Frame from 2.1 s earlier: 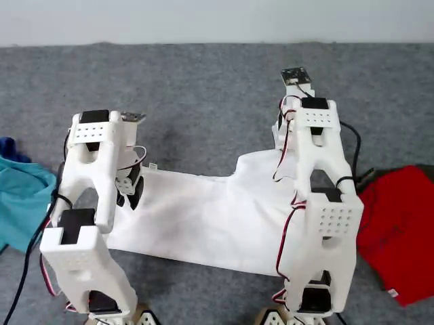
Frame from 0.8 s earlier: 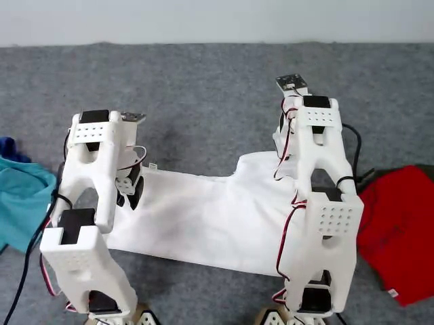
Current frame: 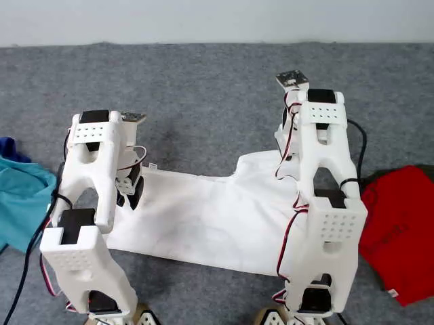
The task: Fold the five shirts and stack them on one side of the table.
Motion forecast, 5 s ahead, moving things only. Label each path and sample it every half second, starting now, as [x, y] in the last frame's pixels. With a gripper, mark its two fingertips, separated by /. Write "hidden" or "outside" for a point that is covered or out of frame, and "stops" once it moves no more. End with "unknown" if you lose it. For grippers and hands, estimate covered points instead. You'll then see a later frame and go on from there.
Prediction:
white shirt: [217, 216] [217, 216] [217, 216] [217, 217] [215, 218] [214, 219] [213, 219] [213, 220] stops
right gripper: [290, 162]/[304, 160] [289, 165]/[301, 163] [290, 166]/[296, 165] [291, 171]/[297, 169] [289, 189]/[294, 187] [287, 195]/[295, 192] [286, 193]/[298, 190] [285, 192]/[301, 188] [268, 180]/[284, 175] [260, 184]/[275, 177] [250, 197]/[264, 189]

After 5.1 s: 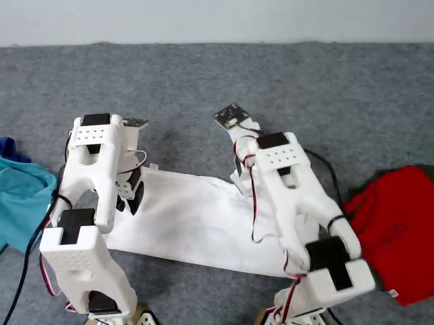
left gripper: [134, 215]/[123, 213] [134, 215]/[123, 213] [134, 215]/[123, 213] [134, 215]/[123, 213] [134, 217]/[123, 215] [134, 217]/[123, 215] [134, 217]/[123, 215] [134, 217]/[123, 215] [134, 217]/[123, 215] [135, 209]/[124, 207] [137, 199]/[126, 197]
right gripper: [248, 200]/[262, 192] [247, 206]/[262, 198] [247, 213]/[262, 204] [250, 212]/[265, 204] [251, 212]/[266, 204] [245, 217]/[259, 208] [240, 220]/[254, 211] [269, 219]/[284, 212] [279, 225]/[296, 219] [286, 226]/[303, 221] [293, 226]/[311, 221]

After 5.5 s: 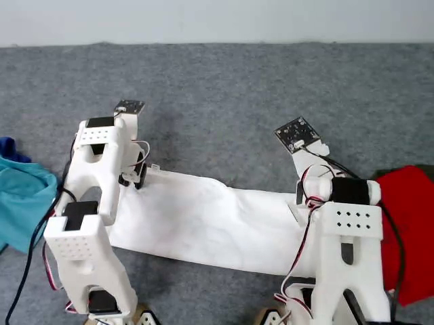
left gripper: [138, 190]/[128, 188] [130, 190]/[118, 189] [123, 192]/[110, 190] [113, 210]/[100, 210] [113, 211]/[105, 209] [122, 203]/[116, 202] [126, 200]/[119, 199] [127, 199]/[119, 197] [129, 201]/[114, 200] [131, 205]/[106, 205] [140, 204]/[120, 204]
right gripper: [300, 226]/[319, 221] [302, 227]/[320, 222] [325, 237]/[344, 236] stops

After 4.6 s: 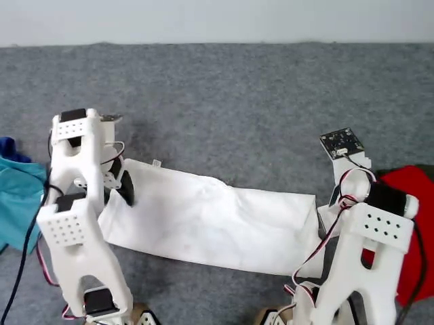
white shirt: [210, 220] [214, 221] [219, 222] [228, 224] [240, 227] [243, 227] stops
left gripper: [131, 206]/[104, 207] [143, 204]/[124, 203] [154, 202]/[144, 200] [178, 208]/[173, 205] [224, 218]/[219, 214] [254, 216]/[250, 212] [238, 207]/[232, 203] [199, 197]/[190, 193] [160, 187]/[148, 183] [153, 185]/[139, 181] [153, 185]/[139, 181]
right gripper: [326, 237]/[345, 236] [326, 237]/[345, 236] [326, 237]/[345, 236] [334, 239]/[353, 239] [344, 242]/[363, 243] [359, 245]/[378, 248] [340, 244]/[359, 245] [294, 239]/[311, 235] [248, 235]/[263, 225] [276, 216]/[293, 211] [295, 211]/[312, 208]

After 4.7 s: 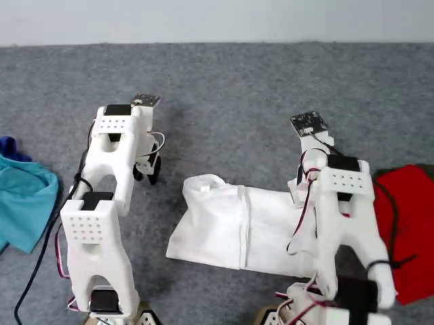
white shirt: [243, 227] [243, 227] [245, 226] [255, 215] [265, 202] [266, 202] [266, 202] [265, 204] [264, 207] [270, 207] [282, 203]
right gripper: [297, 209]/[315, 205] [294, 213]/[310, 210] [295, 209]/[301, 207] [298, 189]/[304, 187] [290, 174]/[296, 173] [259, 189]/[265, 186] [248, 202]/[255, 199] [247, 210]/[261, 204] [253, 211]/[261, 208] [271, 200]/[278, 197] [300, 190]/[307, 189]

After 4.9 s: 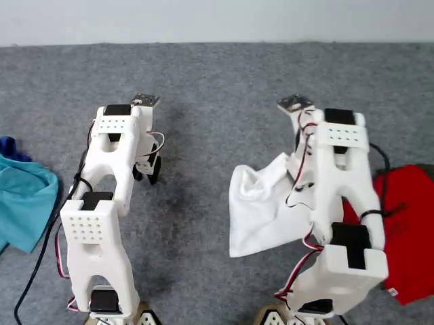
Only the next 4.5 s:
left gripper: [153, 185]/[139, 181] [153, 185]/[139, 181] [153, 185]/[139, 181] [153, 185]/[139, 181] [166, 176]/[151, 173] [182, 166]/[167, 162] [209, 174]/[195, 168] [220, 174]/[207, 167] [212, 165]/[197, 158] [207, 173]/[193, 167]
right gripper: [299, 192]/[306, 190] [305, 185]/[312, 185] [315, 189]/[327, 188] [267, 190]/[283, 185] [267, 185]/[284, 179] [282, 179]/[300, 174] [303, 207]/[321, 205] [323, 224]/[341, 225] [329, 213]/[347, 213] [300, 190]/[318, 190]

